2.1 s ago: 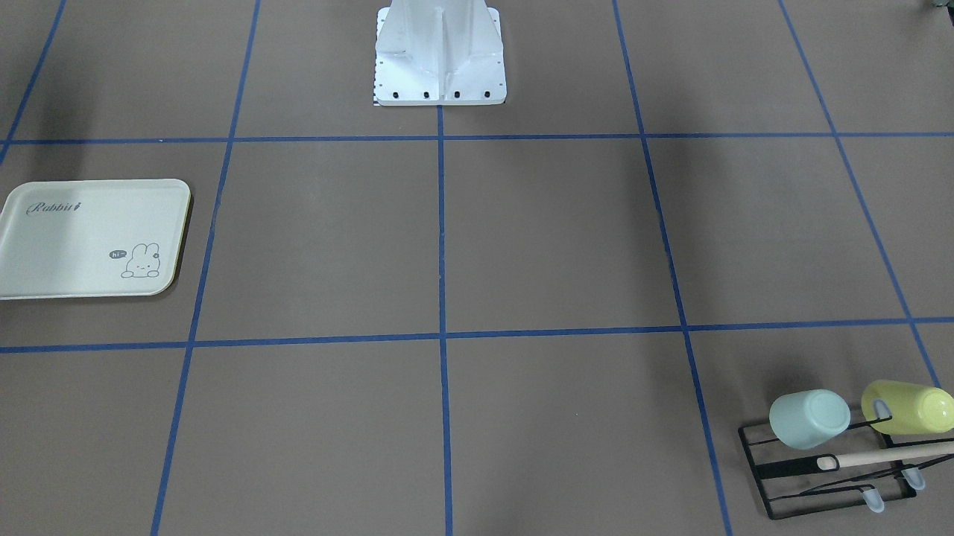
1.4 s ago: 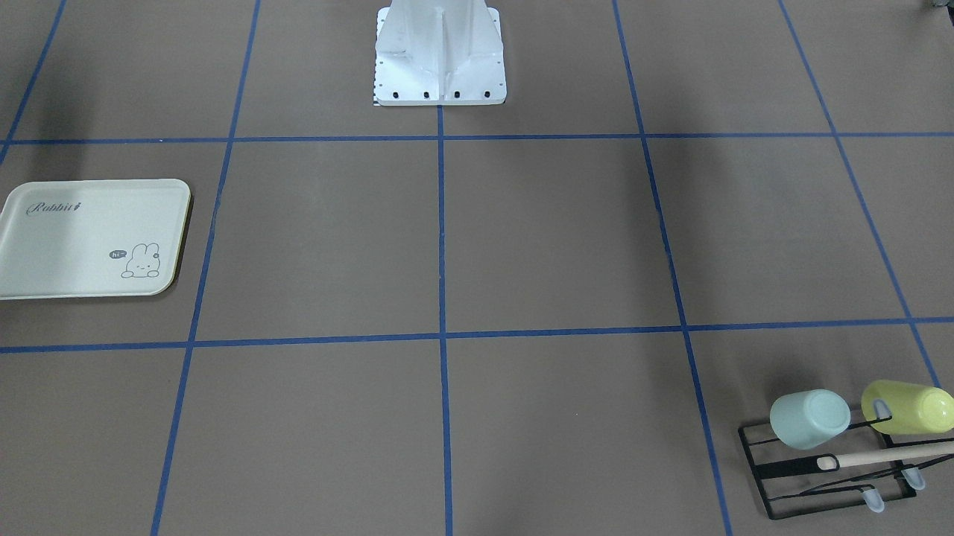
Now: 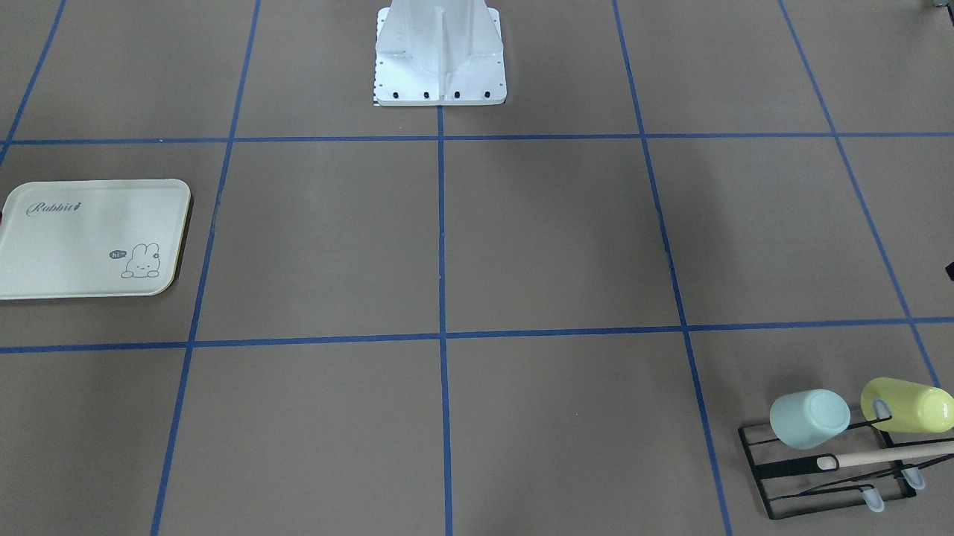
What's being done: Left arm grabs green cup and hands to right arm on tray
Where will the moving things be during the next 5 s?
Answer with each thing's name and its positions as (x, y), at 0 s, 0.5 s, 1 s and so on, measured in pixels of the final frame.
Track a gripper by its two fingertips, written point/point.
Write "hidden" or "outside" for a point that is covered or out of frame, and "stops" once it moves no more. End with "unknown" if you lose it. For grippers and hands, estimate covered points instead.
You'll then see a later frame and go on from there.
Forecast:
pale green cup: (809, 418) (809, 418) (809, 418) (809, 421) (808, 423) (807, 425) (815, 426) (844, 418) (866, 372) (857, 336) (775, 298)
robot's left gripper: outside/(952, 276) (927, 362)/(855, 352) (887, 404)/(815, 398) (860, 415)/(789, 411) (853, 416)/(783, 412) (842, 417)/(785, 413) (847, 418)/(797, 415) (877, 411)/(825, 406) (917, 367)/(864, 361) (898, 323)/(849, 318) (805, 292)/(769, 285)
robot's right gripper: (1, 221)/outside (55, 228)/outside (70, 228)/outside (74, 228)/(2, 255) (74, 229)/(3, 255) (74, 229)/(3, 255) (74, 228)/(3, 255) (74, 228)/(3, 254) (82, 227)/(11, 253) (153, 227)/(94, 251) (234, 216)/(190, 238)

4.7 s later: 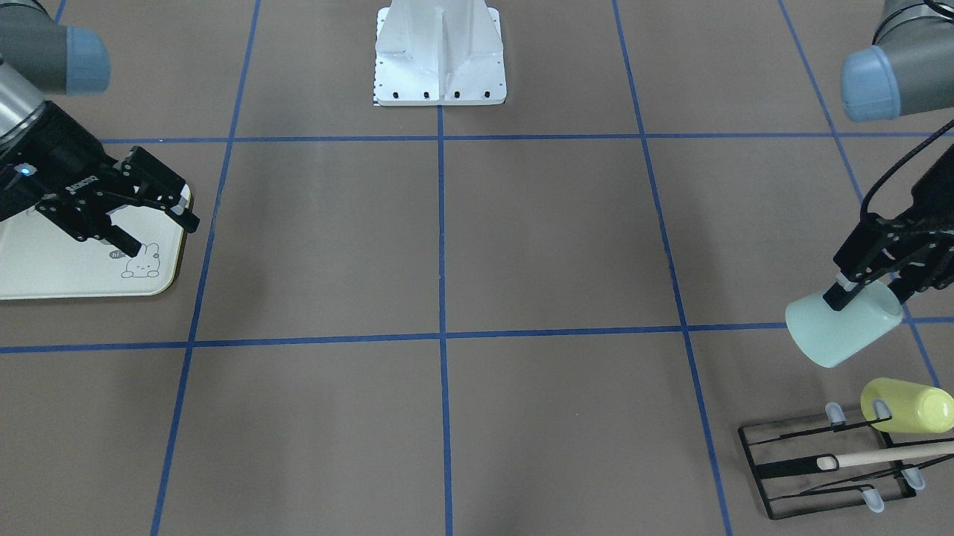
pale green cup: (844, 323) (720, 279) (634, 203) (549, 126) (513, 73) (487, 29) (482, 23) (477, 16) (473, 12) stops
robot's left gripper: (874, 310)/(830, 305) (750, 274)/(720, 264) (634, 200)/(613, 182) (568, 132)/(548, 111) (530, 80)/(514, 55) (511, 43)/(497, 13) (499, 22)/outside (500, 25)/outside (498, 25)/outside stops
robot's right gripper: (196, 228)/(142, 250) (251, 194)/(216, 218) (296, 126)/(274, 157) (350, 24)/(344, 77) outside/(395, 40) outside/(415, 17) outside/(422, 10) outside/(426, 8) outside/(442, 13) outside/(448, 13) outside/(451, 17)

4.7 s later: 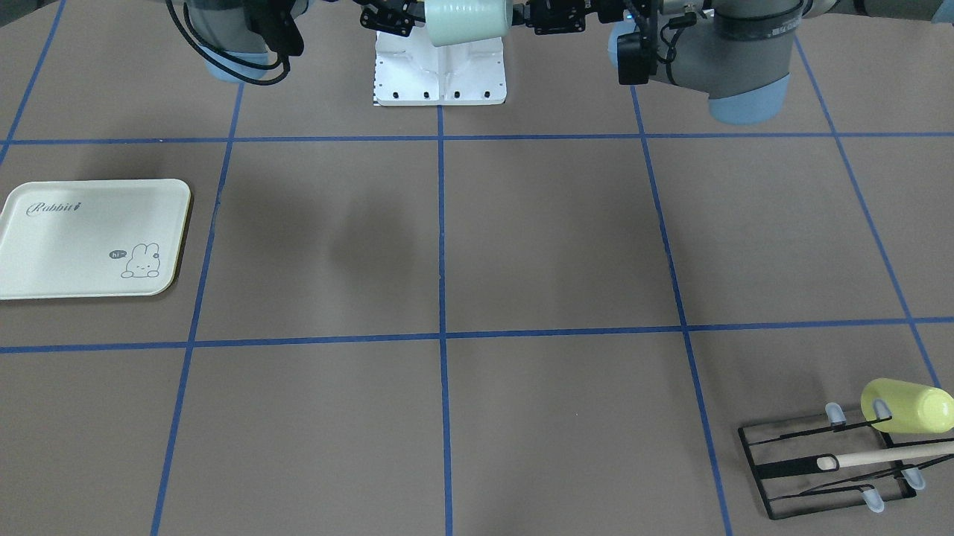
pale green cup: (468, 13) (467, 13) (465, 12) (464, 12) (462, 13) (460, 15) (454, 20) (448, 26) (373, 107) (281, 175) (202, 214)
robot's left gripper: (492, 21)/outside (492, 20)/outside (491, 21)/outside (490, 20)/outside (487, 18)/outside (485, 12)/outside (486, 14)/outside (491, 14)/outside (493, 22)/outside (548, 107)/(523, 73) (664, 186)/(633, 158)
robot's right gripper: outside/(451, 15) outside/(451, 16) outside/(451, 10) outside/(447, 8) outside/(451, 3) outside outside (440, 1)/(440, 4) (387, 89)/(386, 92) (285, 177)/(284, 178) (212, 218)/(209, 218)

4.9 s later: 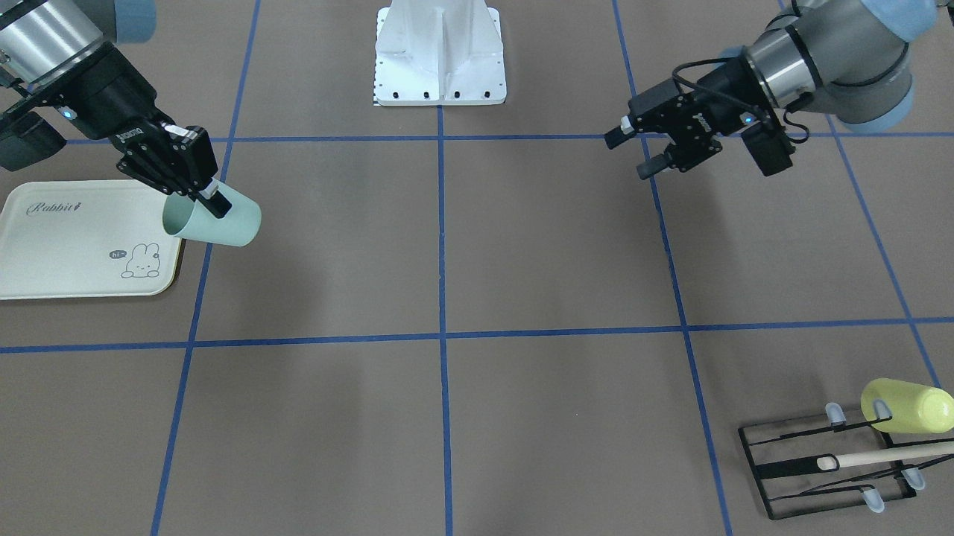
pale green cup: (212, 216) (166, 206) (121, 197) (75, 187) (68, 181) (67, 176) (57, 201) (54, 226) (67, 232) stops
robot's left gripper: (638, 174)/(608, 146) (762, 215)/(723, 190) (893, 232)/(838, 209) outside/(906, 196) outside outside outside outside outside outside outside
robot's right gripper: (227, 213)/(225, 214) (159, 223)/(155, 223) (103, 208)/(99, 208) (103, 190)/(99, 190) (110, 180)/(106, 180) (99, 171)/(95, 172) (84, 207)/(81, 207) (81, 225)/(77, 225) (101, 224)/(78, 227) (107, 196)/(50, 208) (56, 195)/outside

